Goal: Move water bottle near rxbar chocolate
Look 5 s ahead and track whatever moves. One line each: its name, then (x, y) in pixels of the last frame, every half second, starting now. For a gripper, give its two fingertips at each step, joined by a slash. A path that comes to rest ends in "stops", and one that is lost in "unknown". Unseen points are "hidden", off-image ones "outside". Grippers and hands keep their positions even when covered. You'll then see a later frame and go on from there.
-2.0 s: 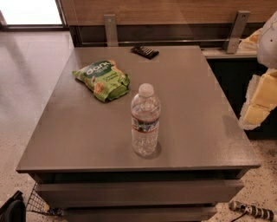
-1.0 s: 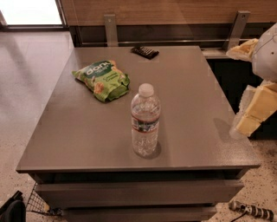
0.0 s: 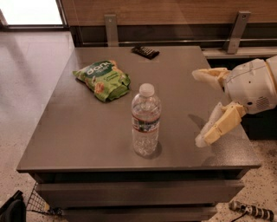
clear plastic water bottle: (145, 121) (145, 121) (145, 121) (145, 121) (145, 121) (145, 121) (145, 121) (145, 122) (144, 122) (144, 121) (145, 101)
robot gripper: (193, 74)/(198, 143) (182, 81)/(189, 147) (173, 84)/(180, 150) (164, 87)/(166, 151) (155, 91)/(157, 154) (148, 96)/(150, 157) (141, 99)/(143, 161) (125, 106)/(129, 148) (122, 112)/(124, 139) (122, 112)/(124, 138) (125, 94)/(126, 115)

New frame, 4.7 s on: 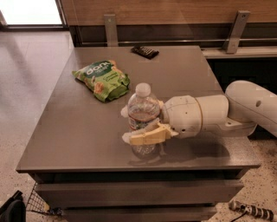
clear plastic water bottle: (144, 121) (145, 90) (147, 60) (160, 40) (167, 35) (168, 34) (163, 36) (162, 35) (168, 32) (170, 33) (168, 38)
robot gripper: (122, 112)/(124, 137) (126, 85)/(127, 104) (131, 58)/(130, 70) (146, 39)/(143, 49) (155, 33)/(151, 41) (157, 31)/(152, 39) (152, 32)/(148, 39) (152, 30)/(147, 37) (158, 28)/(152, 35) (161, 29)/(155, 36) (159, 34)/(153, 41)

